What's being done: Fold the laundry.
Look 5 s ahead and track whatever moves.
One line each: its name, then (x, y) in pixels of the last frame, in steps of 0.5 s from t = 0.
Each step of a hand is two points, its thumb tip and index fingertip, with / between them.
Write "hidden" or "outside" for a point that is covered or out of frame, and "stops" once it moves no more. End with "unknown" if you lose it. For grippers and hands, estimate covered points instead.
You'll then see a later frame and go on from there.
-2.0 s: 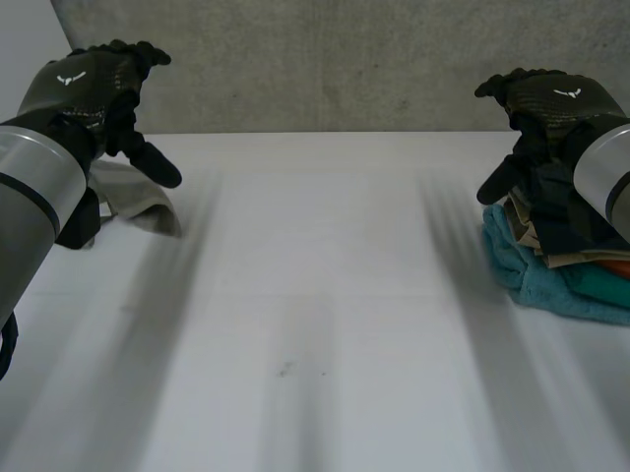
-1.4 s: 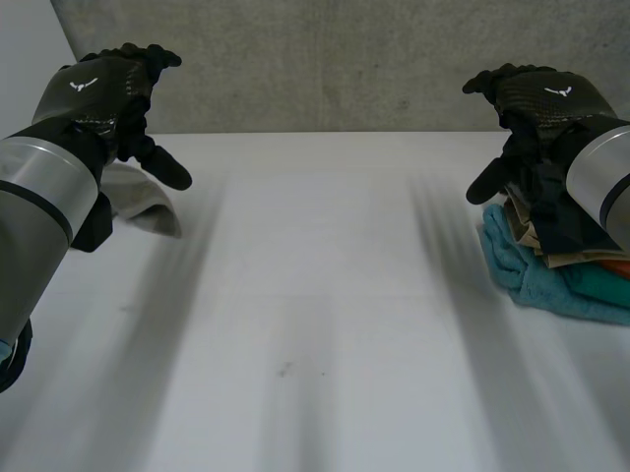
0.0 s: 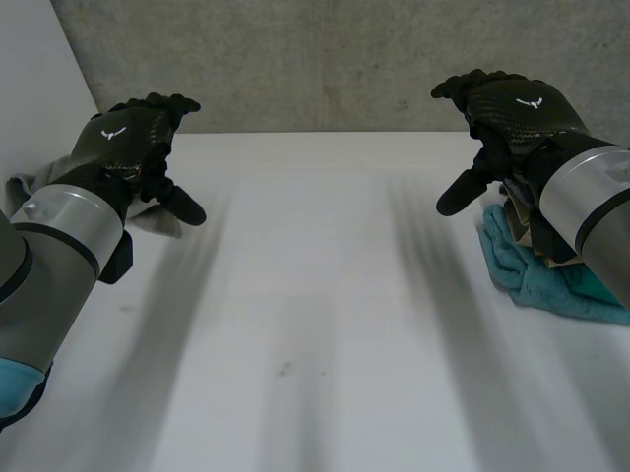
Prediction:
grey towel: (93, 197) (93, 197) (93, 197) (93, 197) (110, 205) (174, 237) (200, 254) (226, 272) (246, 285) stops
left robot hand: (201, 219)/(197, 106) (198, 224)/(193, 115) (147, 217)/(147, 130) (134, 223)/(141, 160) (182, 230)/(192, 184) (277, 285)/(309, 231) (271, 294)/(300, 233) (265, 303)/(290, 234) (260, 311)/(283, 235) stops
right robot hand: (442, 209)/(434, 93) (440, 213)/(432, 96) (439, 217)/(429, 101) (441, 228)/(427, 118) (444, 233)/(428, 128) (452, 225)/(436, 120) (474, 252)/(452, 171) (497, 279)/(468, 222) (515, 301)/(480, 262) (513, 299)/(477, 260) (514, 294)/(479, 254)

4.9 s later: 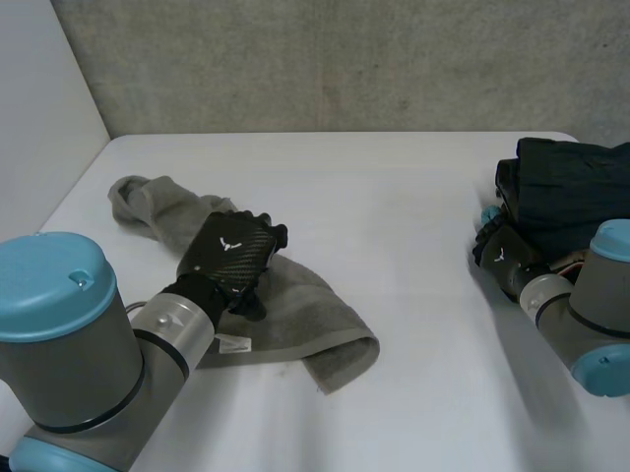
grey towel: (246, 285) (246, 285) (246, 285) (246, 285) (246, 285) (246, 285) (246, 285) (271, 282) (332, 275) (354, 271) (354, 271)
stack of folded clothes: (571, 225) (577, 218) (584, 213) (580, 218) stops
left robot hand: (261, 316)/(283, 240) (262, 317)/(285, 241) (263, 318)/(285, 242) (243, 291)/(268, 217) (230, 287)/(253, 213) (219, 289)/(237, 213) (215, 290)/(231, 214) (209, 285)/(225, 209) (196, 270)/(209, 194) (185, 263)/(200, 196) (178, 275)/(196, 218)
right robot hand: (512, 297)/(476, 257) (521, 282)/(487, 243) (533, 273)/(500, 233) (454, 276)/(411, 199) (425, 287)/(386, 215) (408, 301)/(377, 242) (376, 324)/(346, 271) (381, 321)/(352, 264) (460, 272)/(433, 202) (432, 337)/(399, 265) (430, 369)/(400, 300)

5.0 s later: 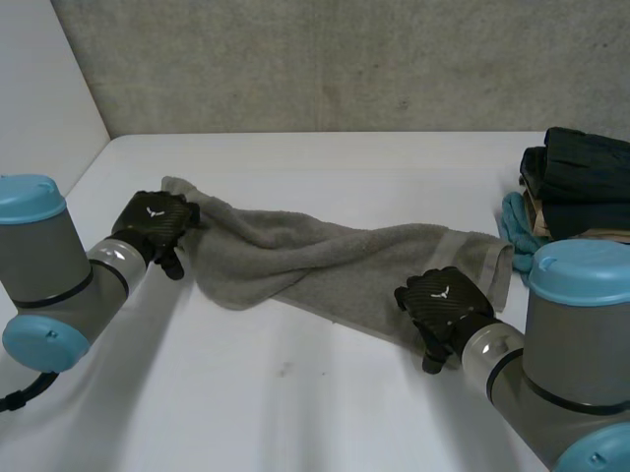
grey towel: (354, 271) (354, 271) (354, 262) (354, 252) (351, 245) (343, 242) (335, 245) (325, 274) (317, 298) (315, 295) (304, 269)
left robot hand: (178, 275)/(196, 218) (179, 277)/(196, 220) (166, 277)/(182, 219) (153, 277)/(168, 218) (147, 259)/(160, 206) (150, 217)/(163, 179) (154, 194)/(168, 163) (159, 248)/(184, 193) (162, 300)/(195, 230) (162, 321)/(183, 273) (129, 258)/(143, 236)
right robot hand: (430, 369)/(400, 300) (434, 358)/(407, 298) (460, 303)/(437, 257) (486, 249)/(467, 217) (506, 211)/(490, 188) (516, 198)/(502, 175) (519, 194)/(506, 172) (495, 228)/(481, 208) (477, 259)/(462, 239) (486, 266)/(470, 245) (518, 231)/(499, 210)

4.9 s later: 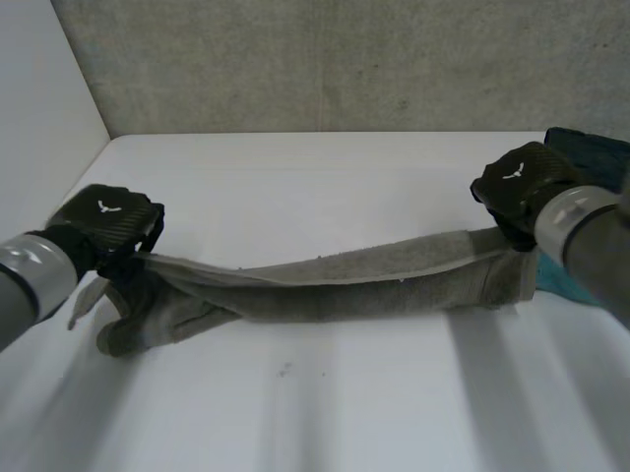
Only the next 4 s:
grey towel: (309, 285) (286, 206) (263, 127) (285, 214) (291, 243) (291, 244) (290, 247) (291, 272) (294, 295)
left robot hand: (133, 272)/(148, 251) (114, 202)/(124, 178) (94, 132)/(101, 105) (133, 272)/(148, 222) (121, 313)/(137, 251) (119, 313)/(134, 256) (108, 308)/(116, 272) (94, 310)/(107, 288) (92, 315)/(113, 296)
right robot hand: (522, 245)/(502, 224) (504, 175)/(487, 153) (486, 105)/(472, 81) (463, 262)/(443, 237) (468, 303)/(448, 279) (471, 304)/(453, 279) (477, 317)/(457, 294) (496, 322)/(471, 301) (510, 319)/(482, 300)

